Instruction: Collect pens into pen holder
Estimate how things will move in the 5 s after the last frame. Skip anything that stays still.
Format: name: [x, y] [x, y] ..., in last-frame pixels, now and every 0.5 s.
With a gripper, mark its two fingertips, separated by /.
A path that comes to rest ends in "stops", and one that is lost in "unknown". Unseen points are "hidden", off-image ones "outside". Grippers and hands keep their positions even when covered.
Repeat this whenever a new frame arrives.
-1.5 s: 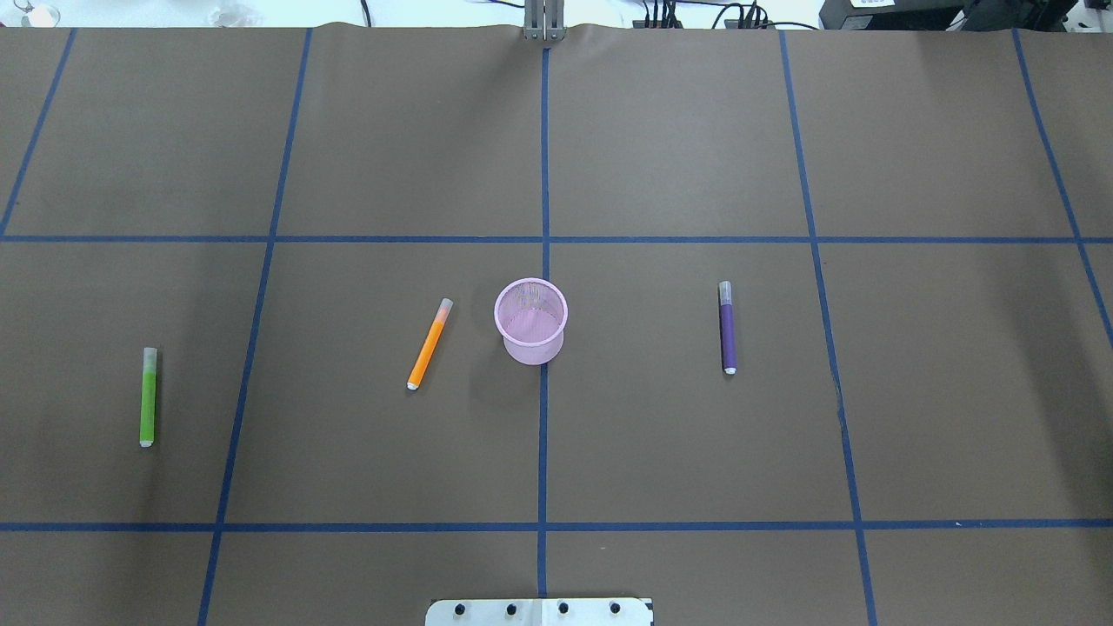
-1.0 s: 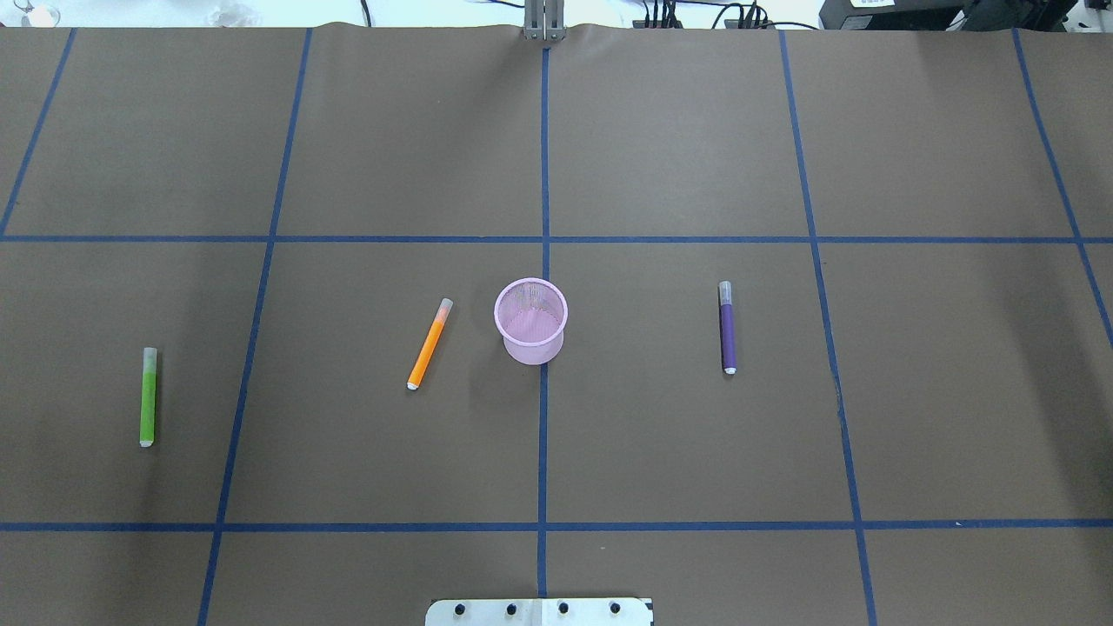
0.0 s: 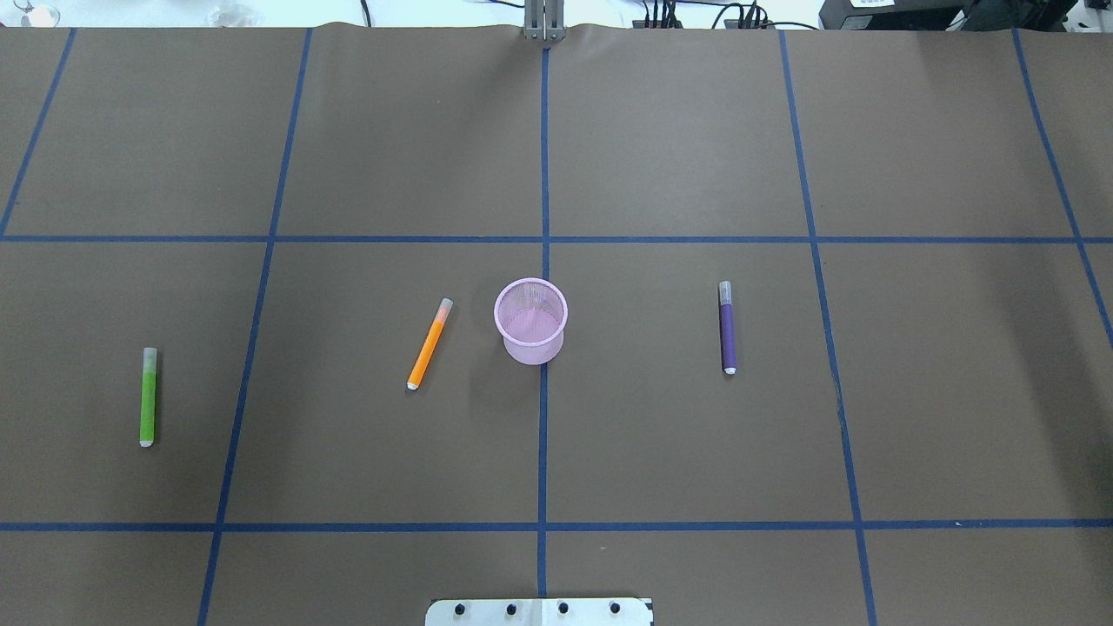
robot's left gripper: outside outside [67, 323]/[142, 307] [106, 346]/[173, 330] [115, 365]/[182, 352] [128, 372]/[177, 362] [128, 375]/[165, 368] stops

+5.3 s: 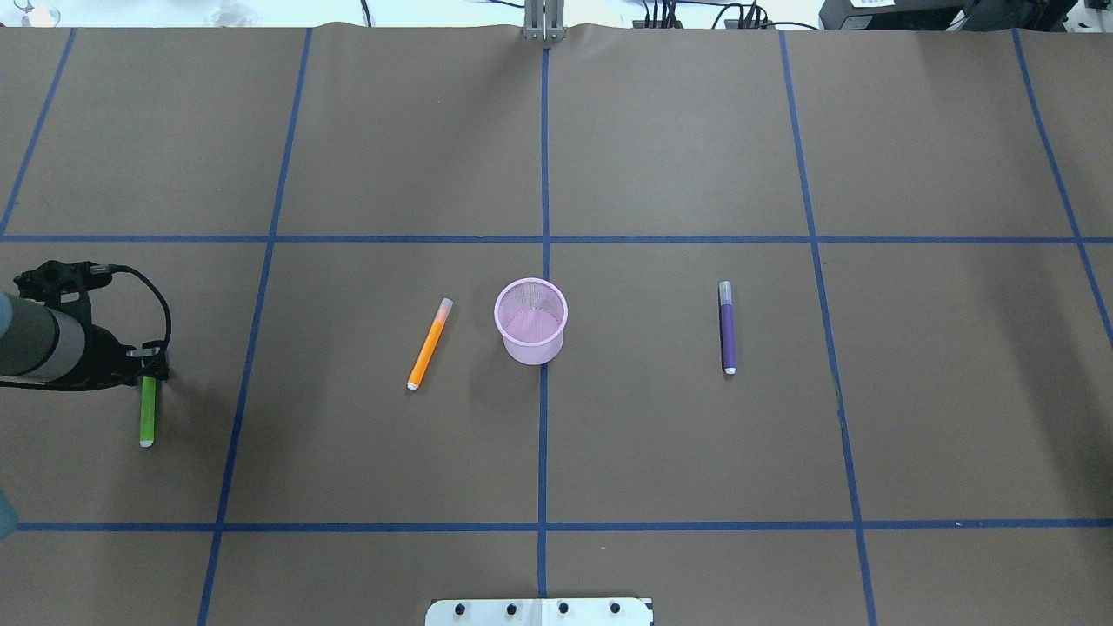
green pen: [148, 396] [149, 396] [154, 392] [177, 307] [199, 221] [220, 155] [244, 128] [285, 137] [331, 165] [382, 181] [436, 186]
robot's left gripper: [136, 379]/[167, 373] [143, 379]/[161, 375] [150, 375]/[162, 373] [154, 334]/[167, 331] [173, 214]/[186, 210] [209, 124]/[222, 119] [226, 98]/[240, 93] [271, 112]/[285, 109] [315, 132]/[330, 129] [376, 158]/[390, 158] [439, 152]/[453, 154]

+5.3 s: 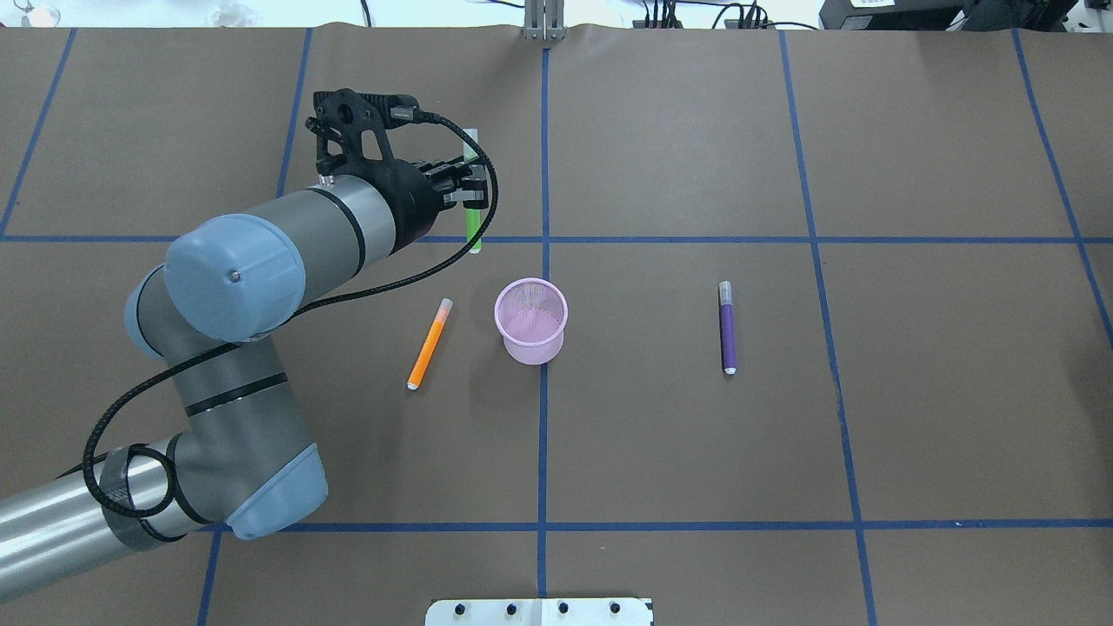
green pen: [473, 191] [475, 193] [477, 195] [478, 197] [478, 196] [478, 195] [480, 197] [502, 220] [536, 248] [536, 268] [533, 287]
yellow pen: hidden hidden hidden hidden hidden hidden hidden hidden [1096, 244] [1083, 221] [1073, 200]
robot's left gripper: [467, 162]/[480, 163] [474, 169]/[487, 170] [475, 169]/[487, 170] [475, 169]/[488, 170] [476, 168]/[489, 169] [475, 168]/[488, 169] [475, 167]/[487, 169] [506, 195]/[518, 197] [533, 221]/[545, 223] [535, 244]/[547, 246] [538, 259]/[550, 262]
robot's right gripper: outside outside outside outside outside outside outside outside [1083, 232]/[1093, 229] [1070, 208]/[1081, 206] [1065, 194]/[1075, 192]

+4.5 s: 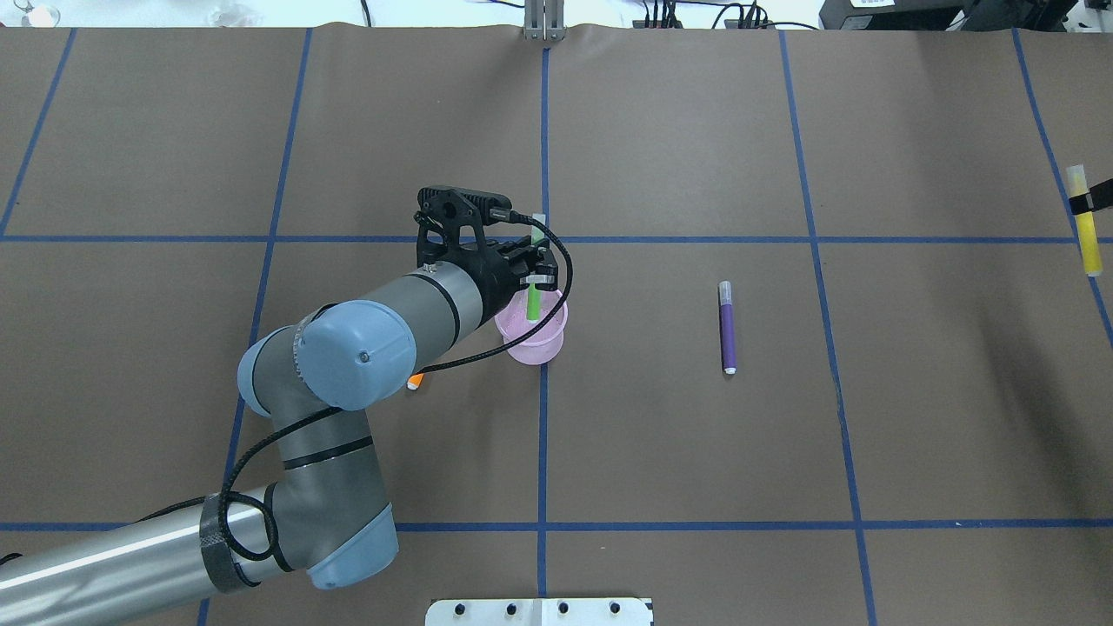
green pen: [536, 268] [533, 286] [531, 305] stops
yellow pen: [1083, 221] [1073, 200] [1063, 179] [1051, 146] [1035, 117] [969, 106] [890, 100] [817, 108] [782, 126] [771, 131] [767, 129]
robot's left gripper: [535, 244]/[547, 246] [538, 259]/[550, 262] [528, 254]/[566, 262] [516, 238]/[568, 253] [454, 214]/[509, 231] [399, 221]/[454, 242] [390, 249]/[443, 273] [401, 289]/[450, 313] [415, 308]/[458, 330] [422, 315]/[453, 330] [422, 317]/[448, 330]
robot's right gripper: [1070, 208]/[1081, 206] [1065, 194]/[1076, 192] [1051, 167]/[1061, 164] [1040, 134]/[1050, 130] [1026, 107]/[1036, 103] [979, 68]/[989, 63] [883, 80]/[893, 76] [804, 98]/[814, 94] [768, 118]/[778, 114] [759, 118]/[769, 115] [754, 116]/[764, 112]

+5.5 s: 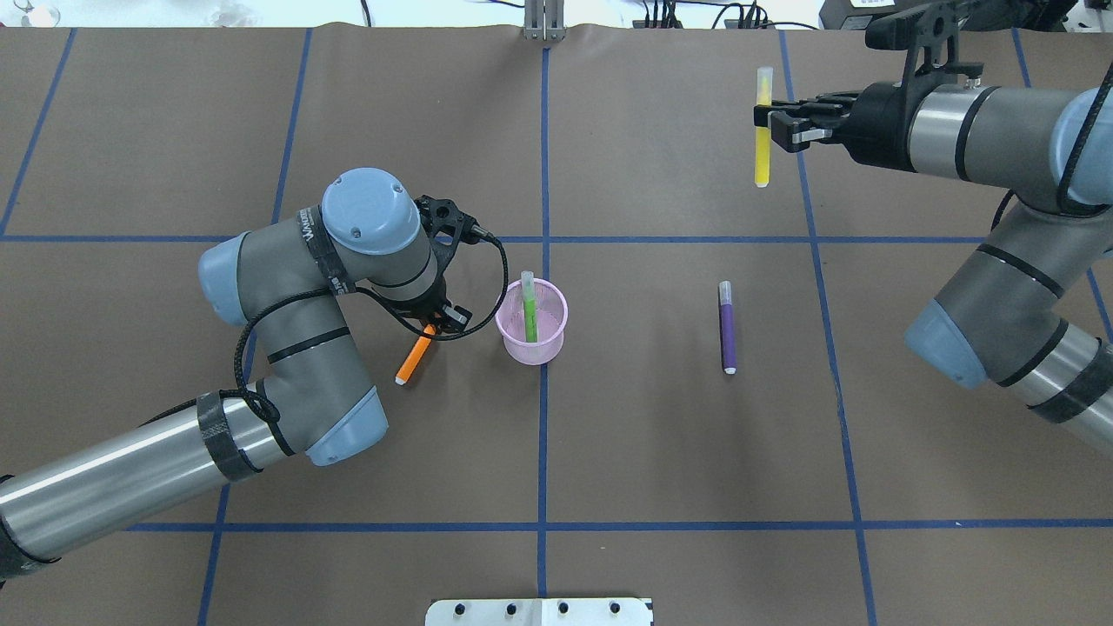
orange pen: [423, 341] [412, 288] [401, 236] [391, 184] [378, 159] [377, 140] [384, 116] [393, 88] [412, 71] [487, 123] [517, 191]
yellow pen: [763, 127] [722, 131] [680, 135] [638, 139] [560, 190] [533, 236] [529, 265] [530, 288] [530, 308] stops
robot's left gripper: [432, 322]/[441, 327] [437, 308]/[447, 313] [425, 234]/[436, 238] [399, 158]/[411, 162] [384, 133]/[395, 136] [383, 116]/[395, 120] [382, 100]/[394, 104] [388, 66]/[400, 70] [410, 33]/[422, 35] [482, 98]/[495, 100] [513, 177]/[525, 180]
robot's right gripper: [754, 116]/[764, 112] [749, 112]/[759, 108] [712, 101]/[723, 97] [631, 124]/[642, 120] [546, 179]/[559, 175] [518, 228]/[530, 223] [516, 258]/[532, 252] [507, 275]/[565, 256] [592, 265]/[659, 254] [670, 275]/[739, 278] [690, 283]/[757, 295]

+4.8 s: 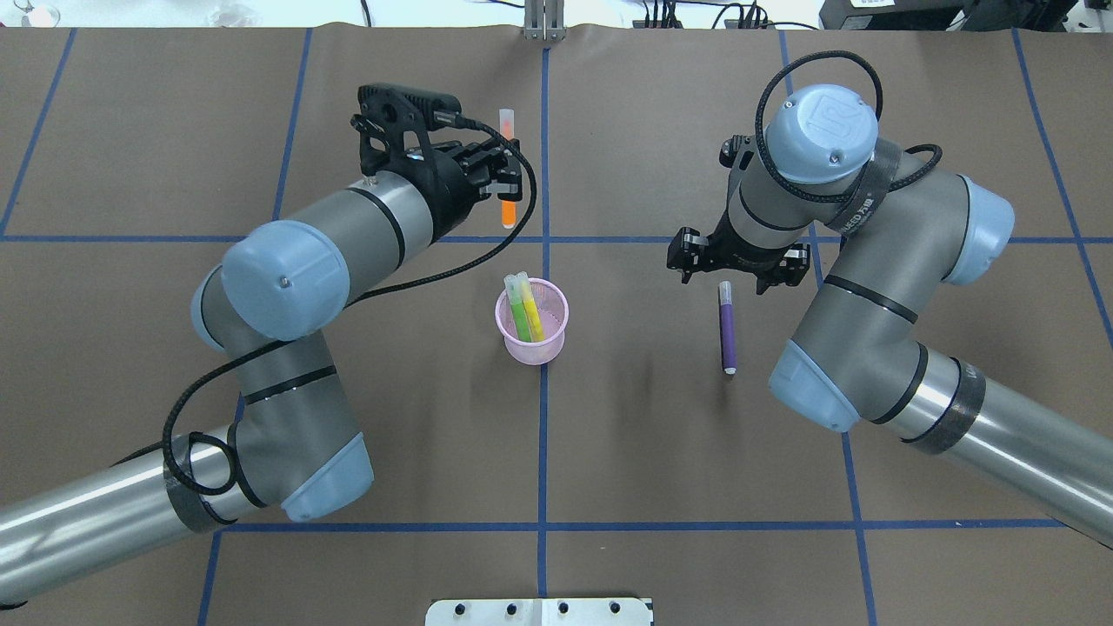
orange pen: [508, 169] [528, 219] [548, 268] [546, 277] [537, 308] stops
robot's left gripper: [503, 142]/[515, 145] [523, 199]/[535, 203] [547, 244]/[558, 248] [546, 256]/[558, 260] [539, 254]/[566, 263] [518, 250]/[581, 272] [523, 253]/[585, 275] [517, 239]/[576, 262] [470, 206]/[527, 226] [458, 200]/[513, 218] [459, 200]/[511, 217]
robot's right gripper: [685, 279]/[752, 289] [694, 284]/[761, 296] [701, 286]/[768, 298] [705, 292]/[770, 303] [705, 299]/[769, 310] [698, 298]/[760, 308] [697, 300]/[754, 309] [705, 306]/[754, 313] [705, 310]/[752, 316] [706, 316]/[741, 319] [708, 316]/[737, 319]

